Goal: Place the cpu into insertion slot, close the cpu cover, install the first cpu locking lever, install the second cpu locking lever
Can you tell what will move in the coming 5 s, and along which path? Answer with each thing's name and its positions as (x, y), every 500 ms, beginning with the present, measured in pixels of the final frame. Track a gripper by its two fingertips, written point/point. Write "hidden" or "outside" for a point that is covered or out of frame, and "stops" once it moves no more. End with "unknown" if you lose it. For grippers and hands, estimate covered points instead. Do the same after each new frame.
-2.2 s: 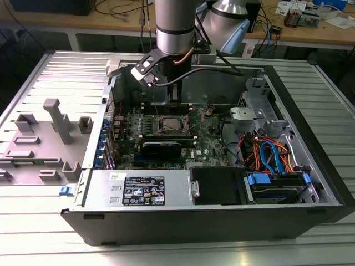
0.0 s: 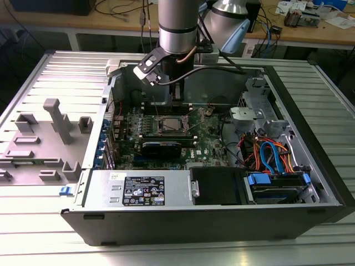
gripper: (176, 111)/(176, 111) (176, 108)/(176, 108) (176, 108)/(176, 108) (176, 108)/(176, 108) (176, 108)/(176, 108) (177, 108)/(177, 108) (182, 108)/(182, 108) (185, 108)/(185, 108) stops

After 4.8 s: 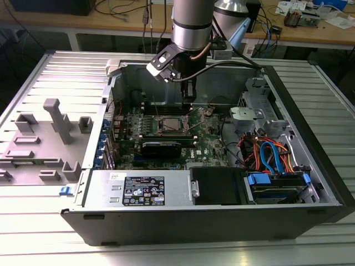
gripper: (186, 108)/(186, 108) (186, 108)/(186, 108) (187, 108)/(187, 108) (188, 109)/(188, 108) (194, 109)/(194, 109) (200, 109)/(200, 109) (200, 109)/(200, 109) (200, 109)/(200, 109) (200, 109)/(200, 109) (204, 109)/(204, 109) (204, 110)/(204, 109)

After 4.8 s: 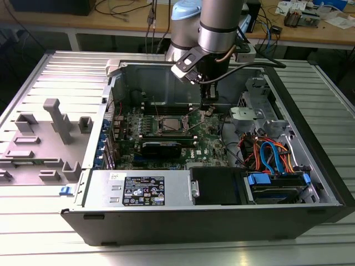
gripper: (204, 110)/(204, 109) (204, 110)/(204, 109) (207, 110)/(207, 110) (210, 111)/(210, 111) (209, 116)/(209, 115) (208, 115)/(208, 115) (207, 115)/(207, 115) (205, 114)/(205, 114) (203, 113)/(203, 113) stops

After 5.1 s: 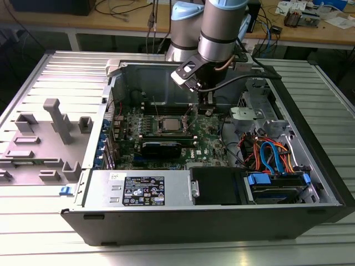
gripper: (201, 113)/(201, 113) (200, 113)/(200, 113) (200, 113)/(200, 113) (199, 114)/(199, 113) (198, 114)/(198, 113) (197, 114)/(197, 113) (197, 114)/(197, 113) stops

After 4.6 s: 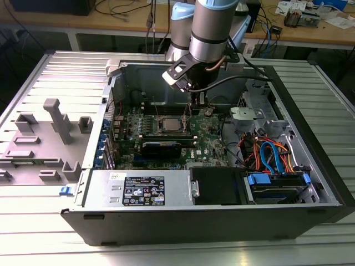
metal cpu socket cover: (186, 115) (186, 115) (186, 115) (185, 115) (185, 115) (185, 115) (185, 115) (181, 118) (172, 124) stops

